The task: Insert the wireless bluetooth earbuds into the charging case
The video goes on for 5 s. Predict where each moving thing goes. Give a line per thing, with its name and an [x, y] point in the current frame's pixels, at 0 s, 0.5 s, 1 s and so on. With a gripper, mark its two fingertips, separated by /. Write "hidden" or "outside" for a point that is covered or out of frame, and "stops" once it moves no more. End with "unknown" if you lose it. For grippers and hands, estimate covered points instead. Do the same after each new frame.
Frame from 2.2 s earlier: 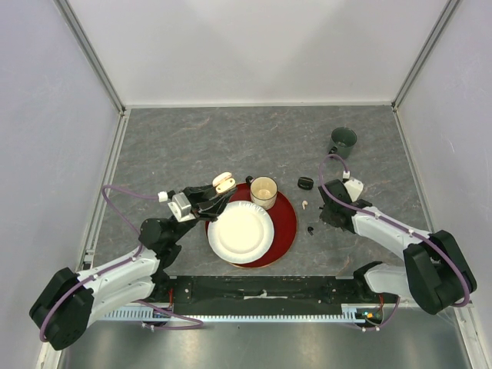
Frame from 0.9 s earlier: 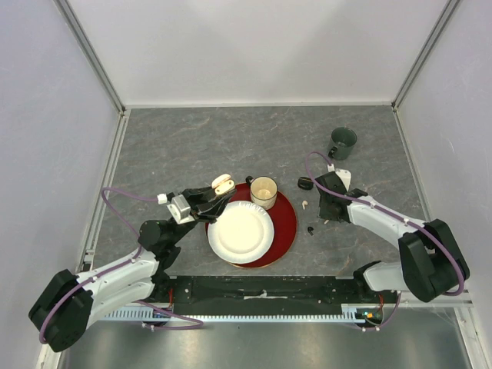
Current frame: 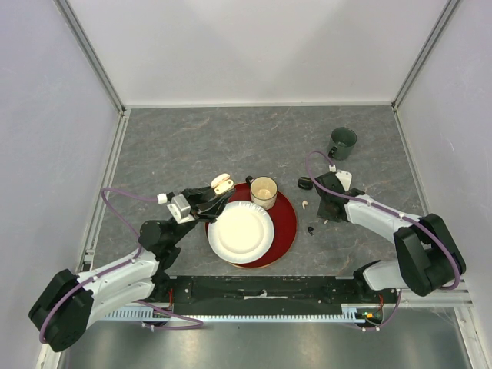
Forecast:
cream earbud charging case: [222, 184] [223, 184] [224, 184] [226, 184] [232, 183] [238, 181] stops
robot's left gripper: [231, 183]/[235, 188] [231, 183]/[235, 188] [232, 183]/[236, 188] [233, 183]/[236, 188] [239, 183]/[243, 188] [245, 180]/[248, 185] stops
robot's right gripper: [324, 215]/[330, 216] [324, 214]/[331, 216] [326, 215]/[329, 216] [323, 209]/[327, 210] [298, 175]/[302, 175] [270, 166]/[273, 165] [250, 169]/[254, 167] [244, 171]/[247, 169] [243, 172]/[247, 170] [242, 172]/[246, 170] [240, 174]/[244, 172]

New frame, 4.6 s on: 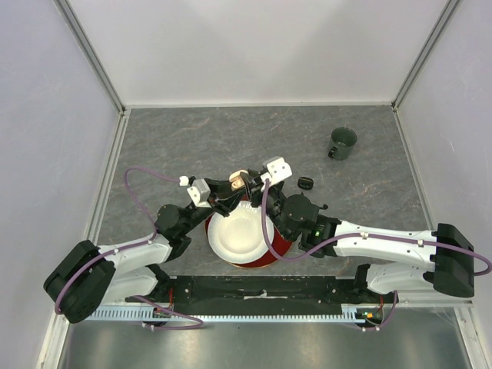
cream earbud charging case: [239, 180] [238, 180] [237, 179] [237, 179] [237, 179] [237, 178] [236, 178] [229, 182] [218, 185] stops
cream earbud: hidden hidden hidden hidden [240, 181] [239, 181] [239, 179] [234, 183] [223, 185] stops
robot's left gripper: [247, 180]/[250, 185] [246, 180]/[250, 185] [245, 179]/[249, 184] [245, 179]/[249, 184] [244, 178]/[248, 182] [244, 178]/[248, 183] [244, 178]/[248, 183] [237, 180]/[241, 186] [227, 183]/[231, 189] stops
robot's right gripper: [242, 172]/[246, 170] [240, 174]/[244, 172] [241, 171]/[245, 169] [240, 173]/[243, 170] [240, 176]/[243, 174] [236, 177]/[244, 171] [238, 175]/[265, 161] [280, 137]/[308, 140] [304, 178]/[324, 187] [303, 191]/[315, 197] [302, 197]/[312, 202]

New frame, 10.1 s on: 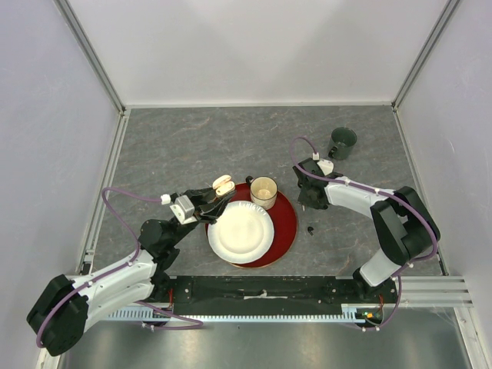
cream earbud charging case: [224, 185] [224, 185] [226, 185] [229, 183] [232, 182] [234, 182] stops
cream earbud: [304, 206] [304, 206] hidden [280, 172] [255, 175] [237, 184] [232, 187] stops
robot's left gripper: [231, 184]/[235, 189] [231, 184]/[235, 189] [233, 184]/[237, 190] [236, 182]/[240, 187] [240, 182]/[244, 187] [242, 181]/[246, 186] [243, 182]/[246, 188] stops
robot's right gripper: [304, 203]/[309, 205] [305, 203]/[308, 204] [293, 178]/[296, 179] [283, 162]/[286, 162] [255, 169]/[257, 168] [236, 184]/[238, 181] stops

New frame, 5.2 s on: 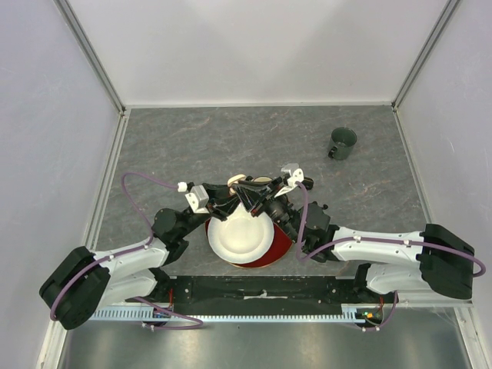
cream earbud charging case: [237, 184] [236, 183] [235, 182] [235, 182] [234, 182] [234, 182] [234, 182] [234, 182] [233, 184] [237, 190] [241, 193]
cream earbud: hidden hidden hidden hidden hidden hidden hidden hidden [238, 186] [242, 191] [246, 195]
robot's right gripper: [233, 184]/[236, 182] [232, 182]/[235, 180] [231, 182]/[235, 180] [231, 183]/[235, 181] [232, 183]/[235, 182] [230, 184]/[237, 181] [225, 187]/[237, 181] [227, 181]/[242, 173] [239, 171]/[264, 165] [242, 166]/[268, 160] [239, 166]/[263, 160]

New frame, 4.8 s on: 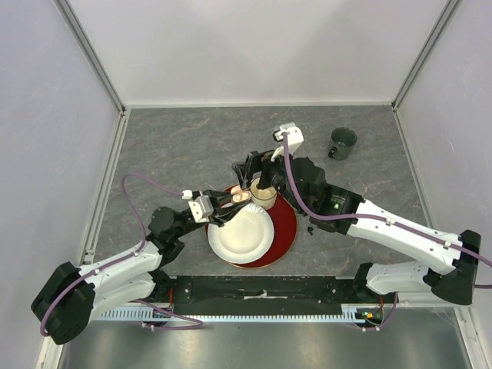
cream earbud charging case: [241, 194] [241, 193] [242, 194] [241, 188] [239, 181] [219, 153] [220, 154] [221, 166] [221, 170] stops
robot's left gripper: [248, 193]/[250, 199] [248, 192]/[251, 198] [249, 194]/[252, 200] [247, 190]/[250, 195] [245, 185]/[249, 190] [222, 156]/[227, 157] [225, 162]/[228, 160] [224, 171]/[227, 169] [225, 176]/[228, 174] [223, 175]/[230, 168] [206, 177]/[217, 170]
robot's right gripper: [235, 163]/[261, 156] [238, 169]/[262, 163] [238, 177]/[261, 171] [238, 176]/[261, 171] [240, 176]/[263, 171] [269, 158]/[294, 160] [274, 162]/[299, 165] [272, 166]/[296, 169] [272, 169]/[296, 173] [271, 171]/[295, 174] [281, 170]/[306, 174]

